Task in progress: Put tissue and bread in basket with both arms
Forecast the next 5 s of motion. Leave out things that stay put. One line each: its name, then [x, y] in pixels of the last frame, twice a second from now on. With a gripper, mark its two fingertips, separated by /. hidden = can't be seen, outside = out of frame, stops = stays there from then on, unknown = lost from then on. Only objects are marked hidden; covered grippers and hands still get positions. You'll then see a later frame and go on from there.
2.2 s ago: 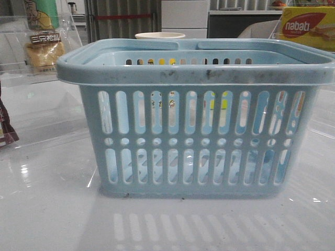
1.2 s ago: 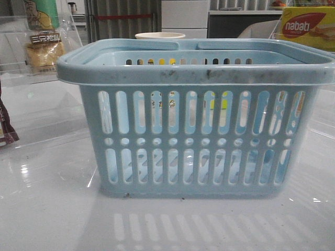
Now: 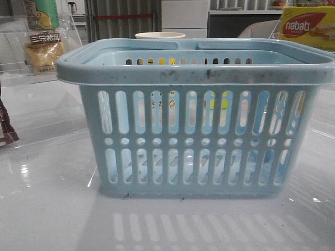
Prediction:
black tissue pack: hidden hidden hidden hidden hidden hidden hidden [226, 44] [238, 126] [243, 162] [243, 166]
right gripper: outside outside outside outside outside outside outside [219, 46]/[242, 45] [210, 53]/[245, 53] outside outside

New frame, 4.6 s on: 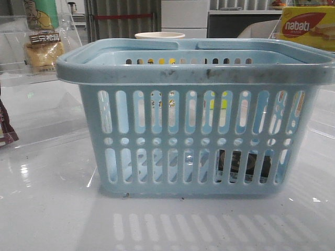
bread in clear wrapper: [45, 51] [45, 51] [45, 51] [45, 51] [45, 49] [44, 49] [47, 49] [50, 43] [47, 16] [76, 8] [153, 27]
left gripper: outside outside outside [0, 21]/[36, 22] [3, 40]/[42, 40] [12, 59]/[52, 57] [22, 62]/[53, 62] [29, 63]/[48, 63] outside outside [125, 26]/[139, 27]

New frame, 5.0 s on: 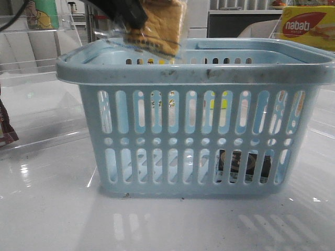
bread in clear wrapper: [153, 27] [157, 90] [156, 133] stops
left gripper: [125, 26]/[139, 27] [129, 63]/[151, 63] outside outside outside outside outside outside outside outside outside

